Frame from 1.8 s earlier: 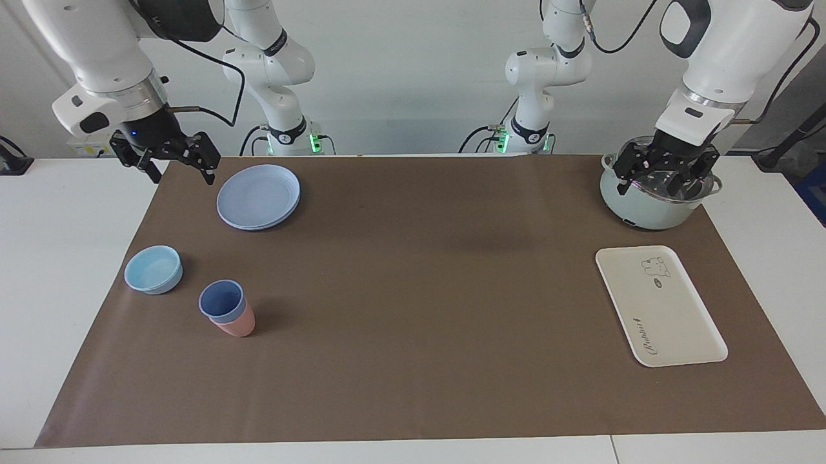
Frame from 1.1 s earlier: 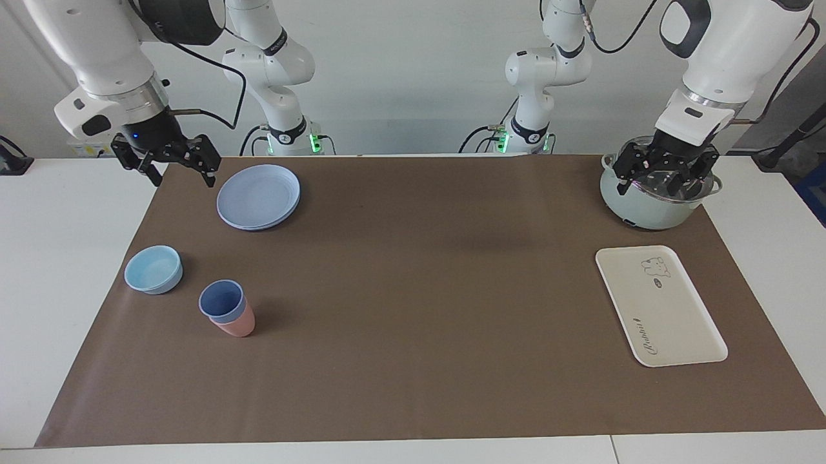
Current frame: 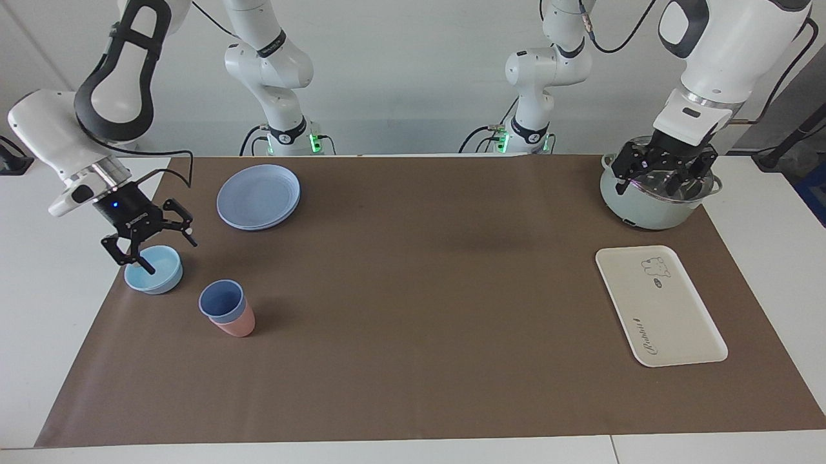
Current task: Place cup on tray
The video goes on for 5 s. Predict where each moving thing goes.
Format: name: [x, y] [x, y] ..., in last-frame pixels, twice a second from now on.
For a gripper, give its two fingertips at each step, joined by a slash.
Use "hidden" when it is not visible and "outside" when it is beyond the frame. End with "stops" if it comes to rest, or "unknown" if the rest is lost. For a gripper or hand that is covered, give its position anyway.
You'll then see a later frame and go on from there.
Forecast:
blue cup: [227, 307] [227, 307] [227, 307] [227, 307] [227, 307] [227, 307] [223, 308] [215, 301] [241, 280] [273, 261] [311, 248]
pink cup: [231, 313] [231, 313] [231, 313] [231, 313] [231, 313] [231, 313] [229, 314] [221, 306] [241, 284] [266, 264] [297, 250]
robot's left gripper: [622, 191]/[669, 191] [620, 191]/[666, 192] [620, 190]/[666, 191] [620, 190]/[666, 191] [620, 190]/[666, 191] [623, 190]/[669, 191] [624, 192]/[670, 193] [601, 192]/[643, 196] [536, 203]/[564, 206] [427, 238]/[450, 236] [371, 244]/[391, 243]
robot's right gripper: [156, 273]/[195, 248] [175, 304]/[211, 277] [198, 318]/[231, 291] [212, 321]/[244, 293] [213, 324]/[247, 296] [217, 325]/[251, 298] [216, 327]/[247, 304] [206, 321]/[240, 297] [205, 298]/[240, 274] [251, 279]/[283, 255] [289, 264]/[317, 241]

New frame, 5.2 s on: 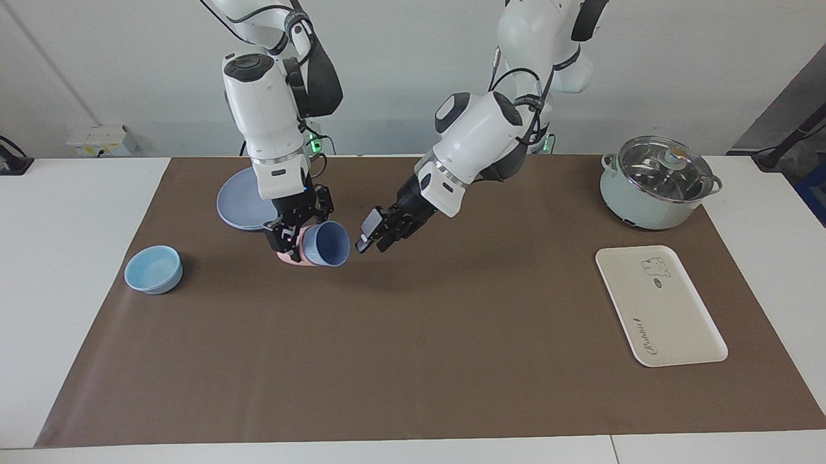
blue cup: [320, 244] [323, 242] [321, 241] [340, 249] [435, 280] [580, 307] [672, 301] [693, 297] [686, 303] stops
pink cup: [305, 246] [307, 245] [306, 244] [306, 245] [302, 249] [278, 260] [248, 285] [237, 309] [234, 313] stops
robot's left gripper: [359, 249]/[378, 249] [336, 245]/[355, 245] [337, 244]/[341, 244] [341, 244]/[344, 245] [447, 280]/[449, 279] [606, 308]/[607, 307] [696, 300]/[698, 299] [717, 292]/[719, 292] [702, 295]/[708, 294] [696, 285]/[723, 283] [646, 239]/[683, 237]
robot's right gripper: [298, 260]/[323, 237] [302, 259]/[327, 236] [300, 259]/[325, 236] [297, 259]/[322, 237] [298, 260]/[323, 238] [268, 274]/[301, 253] [219, 300]/[258, 275] [215, 327]/[252, 305] [216, 326]/[250, 306] [226, 328]/[259, 308] [219, 327]/[256, 304]

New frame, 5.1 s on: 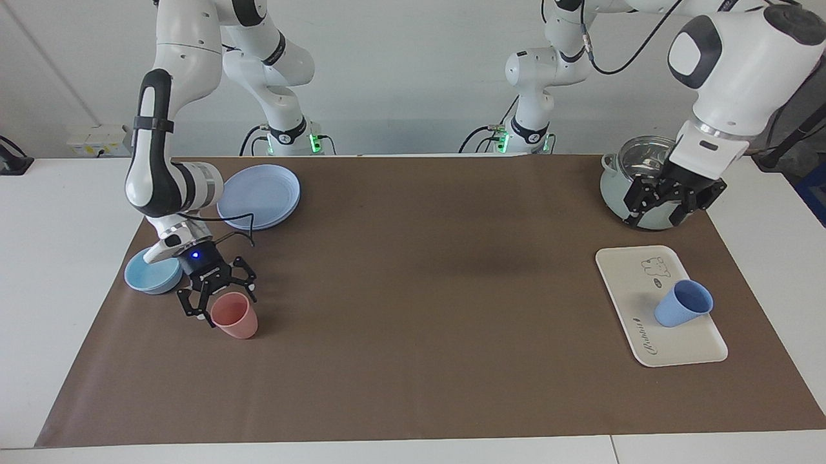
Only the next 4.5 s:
robot's left gripper: [634, 221]/[673, 220] [609, 177]/[648, 177] [603, 174]/[648, 174] [605, 174]/[649, 174] [608, 169]/[653, 170] [619, 168]/[663, 168] stops
robot's right gripper: [217, 327]/[255, 304] [199, 319]/[242, 298] [194, 306]/[238, 284] [186, 282]/[230, 257] [169, 238]/[218, 220] [174, 185]/[222, 182] [162, 173]/[212, 172] [161, 174]/[211, 173] [173, 172]/[222, 170] [171, 171]/[220, 169]

